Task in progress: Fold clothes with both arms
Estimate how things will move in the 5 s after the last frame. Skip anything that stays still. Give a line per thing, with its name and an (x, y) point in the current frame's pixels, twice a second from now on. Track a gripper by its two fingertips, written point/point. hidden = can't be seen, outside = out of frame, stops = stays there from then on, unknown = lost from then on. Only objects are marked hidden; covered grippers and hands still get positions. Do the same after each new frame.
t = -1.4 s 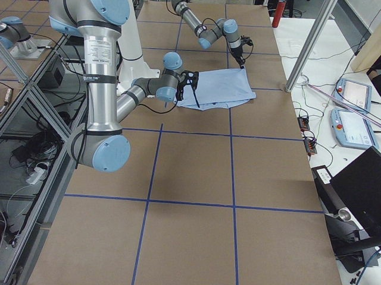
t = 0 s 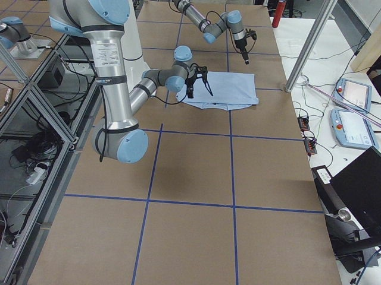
light blue garment: (219, 90) (219, 90) (219, 90) (219, 90) (219, 90) (219, 90) (218, 93) (216, 96) stops
robot's left gripper: (244, 58)/(246, 64) (234, 47)/(236, 53) (230, 47)/(232, 53) (229, 49)/(231, 55) (229, 49)/(231, 55) (229, 50)/(230, 56) (227, 52)/(228, 58) (226, 53)/(227, 58) (225, 53)/(226, 59) (220, 56)/(222, 61) (191, 67)/(196, 71)
robot's right gripper: (193, 85)/(192, 97) (195, 85)/(197, 95) (189, 90)/(193, 99) (186, 95)/(190, 103) (185, 97)/(189, 105) (188, 100)/(191, 108) (190, 109)/(194, 116) (189, 117)/(193, 125) (195, 118)/(199, 126) (202, 105)/(207, 114) (202, 91)/(207, 101)

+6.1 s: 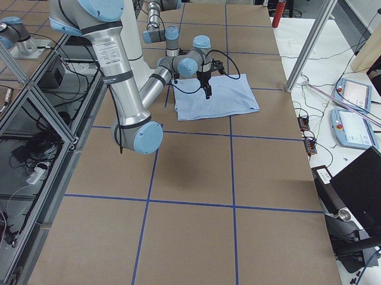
robot's left gripper: (171, 79)/(176, 84) (173, 81)/(177, 85) (174, 83)/(176, 85) (176, 83)/(176, 83) (180, 77)/(180, 77) (179, 71)/(179, 71) stops
robot's right gripper: (203, 89)/(208, 99) (203, 89)/(208, 99) (203, 89)/(208, 99) (203, 90)/(207, 100) (198, 87)/(200, 98) (190, 86)/(188, 96) (184, 87)/(178, 96) (181, 93)/(173, 102) (180, 98)/(172, 107) (179, 99)/(171, 108) (178, 102)/(173, 107)

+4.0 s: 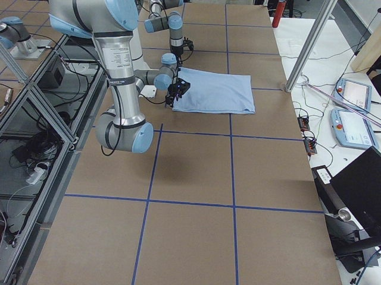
light blue garment: (214, 92) (214, 92) (214, 92) (214, 92) (215, 93) (214, 91) (212, 89) (209, 88) (205, 87) (209, 88) (212, 89)
robot's left gripper: (179, 71)/(179, 71) (179, 71)/(179, 71) (179, 71)/(179, 71) (179, 71)/(179, 71) (179, 71)/(179, 71) (178, 68)/(178, 68) (170, 62)/(170, 62) (165, 56)/(165, 56) (180, 54)/(180, 54) (200, 59)/(200, 60) (215, 63)/(215, 63)
robot's right gripper: (180, 98)/(172, 107) (179, 99)/(171, 108) (178, 102)/(173, 107) (176, 104)/(175, 105) (180, 100)/(179, 101) (180, 94)/(180, 95) (170, 84)/(170, 84) (167, 82)/(167, 82) (186, 82)/(185, 83) (207, 86)/(206, 86) (216, 89)/(216, 90)

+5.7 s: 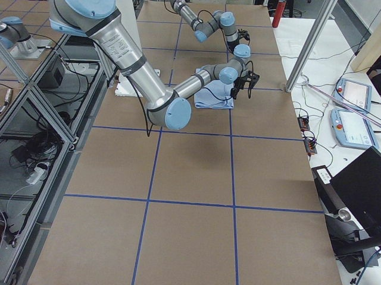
robot's left gripper: (235, 59)/(240, 64) (236, 51)/(240, 57) (230, 44)/(233, 49) (228, 43)/(231, 49) (228, 43)/(230, 49) (228, 43)/(230, 49) (227, 42)/(229, 48) (230, 27)/(230, 33) (236, 3)/(233, 10) outside outside
robot's right gripper: (240, 90)/(234, 98) (240, 84)/(235, 95) (230, 86)/(228, 96) (224, 93)/(224, 101) (223, 98)/(223, 106) (230, 104)/(232, 112) (242, 109)/(244, 118) (251, 122)/(256, 135) (243, 145)/(249, 162) (219, 164)/(224, 184) (205, 178)/(208, 198)

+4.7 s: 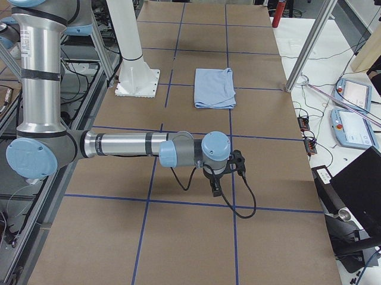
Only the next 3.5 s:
robot's left gripper: outside outside/(213, 1) stops
robot's right gripper: (210, 171)/(214, 191) (207, 178)/(209, 199) (203, 178)/(203, 199) stops

